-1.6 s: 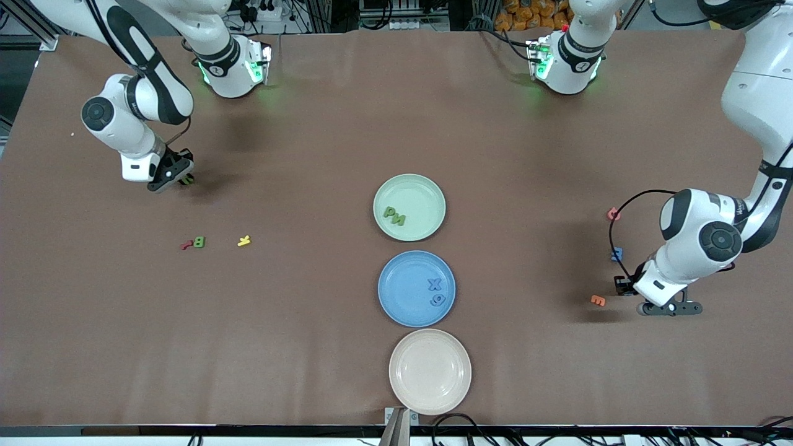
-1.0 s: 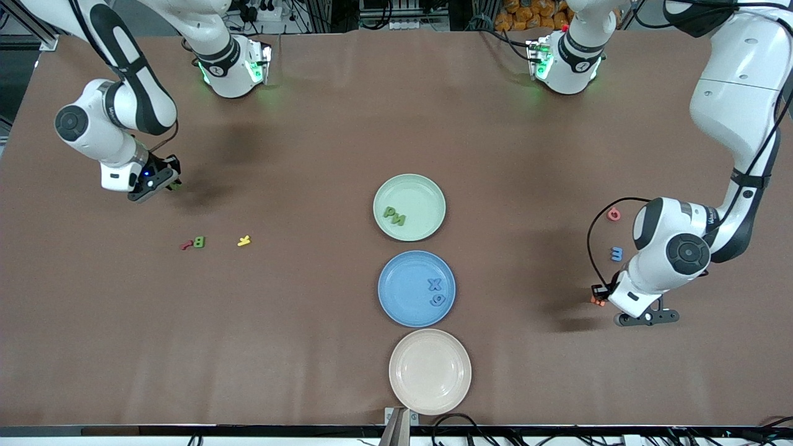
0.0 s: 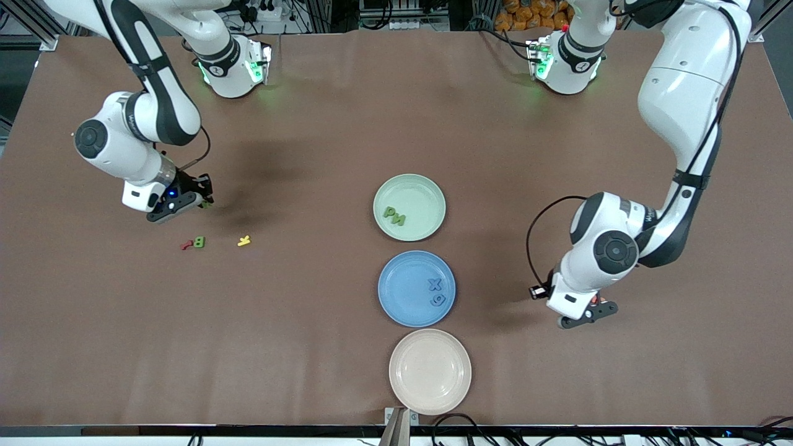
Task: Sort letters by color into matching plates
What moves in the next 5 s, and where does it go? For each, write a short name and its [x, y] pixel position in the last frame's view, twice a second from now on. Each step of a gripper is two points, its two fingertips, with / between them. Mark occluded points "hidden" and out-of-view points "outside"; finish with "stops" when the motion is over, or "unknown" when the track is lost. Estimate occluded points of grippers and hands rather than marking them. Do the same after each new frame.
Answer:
green letter P: [201, 204] hidden hidden hidden hidden [379, 208] [384, 209] stops
robot's left gripper: [538, 295]/[550, 291] [485, 283]/[497, 278] [437, 277]/[449, 272] [401, 270]/[419, 263] [420, 289]/[451, 278] [454, 284]/[489, 278] [496, 264]/[536, 264] [525, 225]/[567, 223] [526, 213]/[567, 210] [549, 227]/[588, 227] [566, 231]/[604, 232]
robot's right gripper: [204, 204]/[211, 200] [233, 204]/[241, 201] [276, 202]/[284, 201] [321, 204]/[330, 204] [355, 202]/[363, 203] [379, 206]/[387, 208] [385, 210]/[393, 213] [390, 202]/[402, 207] [376, 206]/[392, 213] [328, 212]/[347, 217] [283, 214]/[302, 214]

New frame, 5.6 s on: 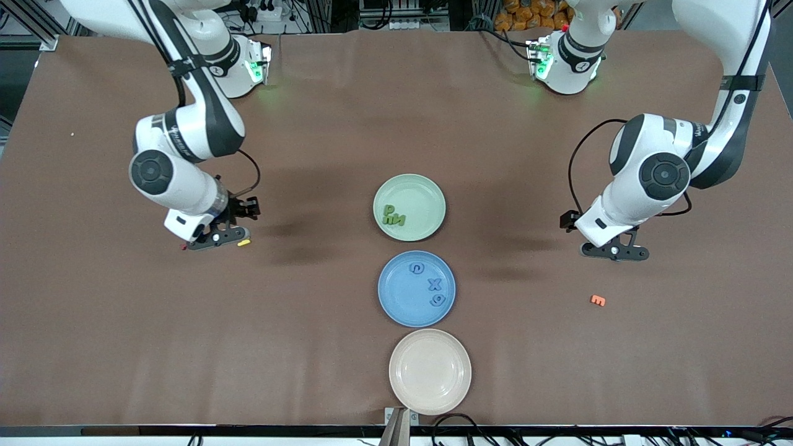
robot's left gripper: [569, 230]/[607, 233] [593, 243]/[630, 247] [598, 240]/[634, 248] [611, 244]/[645, 252] [612, 254]/[646, 261] [606, 254]/[639, 262] [605, 253]/[637, 261] [611, 256]/[627, 260] [612, 255]/[622, 257] [601, 258]/[612, 259] [575, 261]/[585, 262]
robot's right gripper: [235, 221]/[254, 216] [202, 225]/[220, 216] [183, 232]/[203, 217] [179, 238]/[199, 216] [183, 242]/[198, 217] [180, 250]/[190, 225] [186, 252]/[195, 228] [195, 250]/[203, 227] stops

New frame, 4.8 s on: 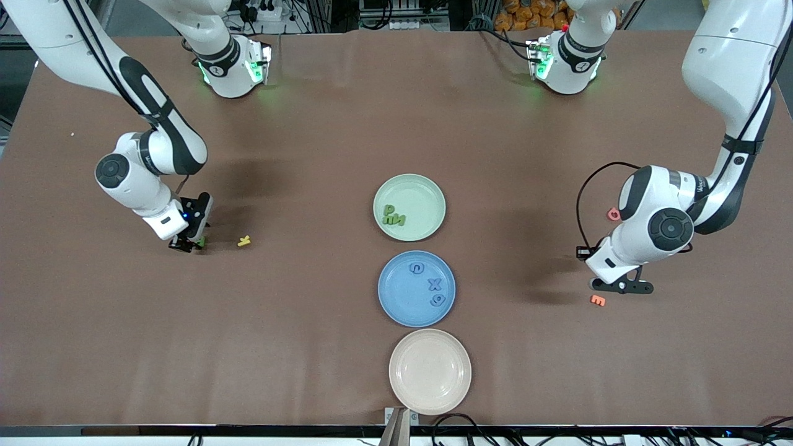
green letter B: [198, 242] [200, 239] [196, 241] [200, 235] [205, 228] hidden hidden hidden hidden [398, 209] [399, 209]
robot's left gripper: [586, 260]/[596, 261] [541, 260]/[551, 260] [488, 257]/[497, 255] [436, 262]/[445, 260] [419, 267]/[433, 263] [420, 278]/[452, 268] [451, 280]/[486, 274] [520, 269]/[558, 261] [569, 227]/[607, 218] [596, 201]/[637, 190] [603, 212]/[648, 203]
robot's right gripper: [198, 247]/[205, 227] [199, 245]/[203, 234] [194, 249]/[198, 238] [180, 241]/[187, 230] [199, 233]/[208, 223] [240, 225]/[251, 218] [292, 210]/[304, 207] [339, 200]/[352, 201] [369, 193]/[381, 195] [387, 201]/[398, 205] [388, 199]/[412, 211]

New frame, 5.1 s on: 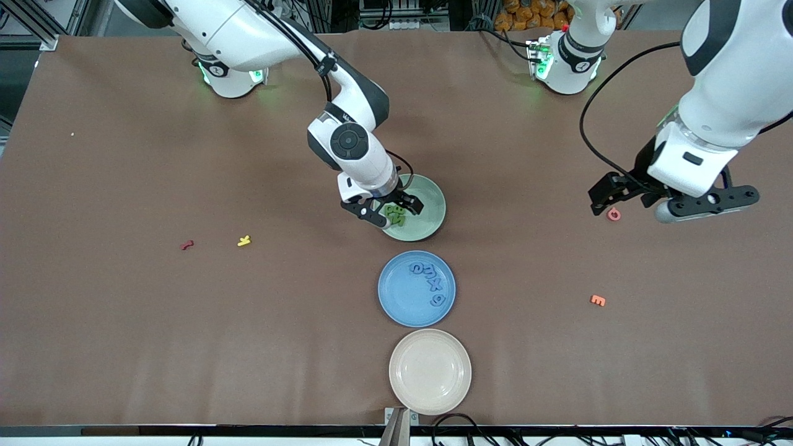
robot's left gripper: [598, 212]/[643, 204] [592, 203]/[640, 205] [582, 200]/[630, 203] [580, 199]/[629, 202] [592, 193]/[641, 195] [634, 177]/[685, 176] [648, 178]/[699, 176] [656, 179]/[706, 176] [656, 173]/[710, 176] [650, 168]/[703, 171] [650, 168]/[704, 171]
robot's right gripper: [387, 198]/[414, 211] [380, 201]/[409, 214] [363, 197]/[394, 211] [336, 194]/[368, 209] [308, 184]/[344, 197] [259, 174]/[298, 186] [215, 177]/[256, 187] [141, 177]/[187, 181] [90, 183]/[137, 184] [69, 179]/[118, 180] [67, 176]/[115, 178]

